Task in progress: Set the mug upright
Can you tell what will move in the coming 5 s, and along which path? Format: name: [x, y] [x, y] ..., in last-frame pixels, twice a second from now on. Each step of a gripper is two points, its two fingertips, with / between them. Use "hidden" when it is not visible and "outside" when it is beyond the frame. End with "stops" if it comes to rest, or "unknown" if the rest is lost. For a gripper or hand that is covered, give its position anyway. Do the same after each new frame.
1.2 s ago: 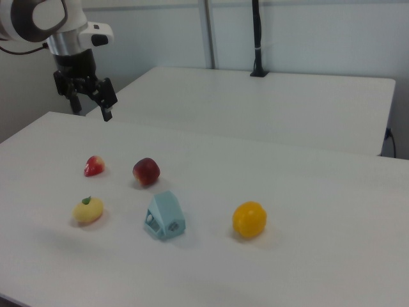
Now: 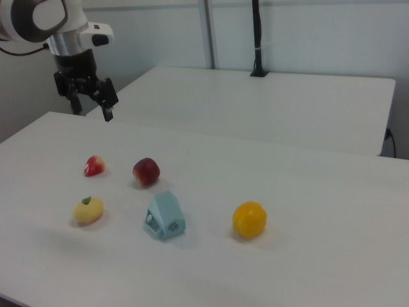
light blue mug: [166, 216] [166, 216] [166, 216] [166, 216] [166, 216] [166, 216] [166, 217] [167, 218] [164, 216] [159, 212] [154, 207]
gripper: [109, 120]/[81, 113] [114, 122]/[90, 115] [121, 138]/[109, 132] [138, 170]/[136, 165] [156, 192]/[154, 187] [166, 197]/[165, 192] [172, 210]/[167, 207] [171, 212]/[168, 212] [169, 213]/[169, 213] [167, 210]/[167, 210] [159, 202]/[159, 202]

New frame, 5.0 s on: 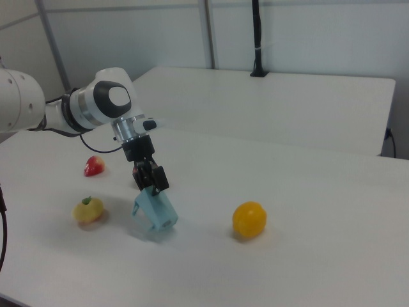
light blue mug: [155, 209] [144, 194] [134, 181] [144, 196] [146, 202] [144, 203] stops
gripper: [160, 203]/[160, 203] [140, 187]/[140, 187] [143, 177]/[143, 177] [155, 192]/[155, 192] [160, 203]/[160, 203] [171, 202]/[151, 198] [174, 176]/[142, 171] [148, 134]/[113, 122] [123, 118]/[96, 103] [112, 114]/[84, 105] [125, 121]/[96, 114]

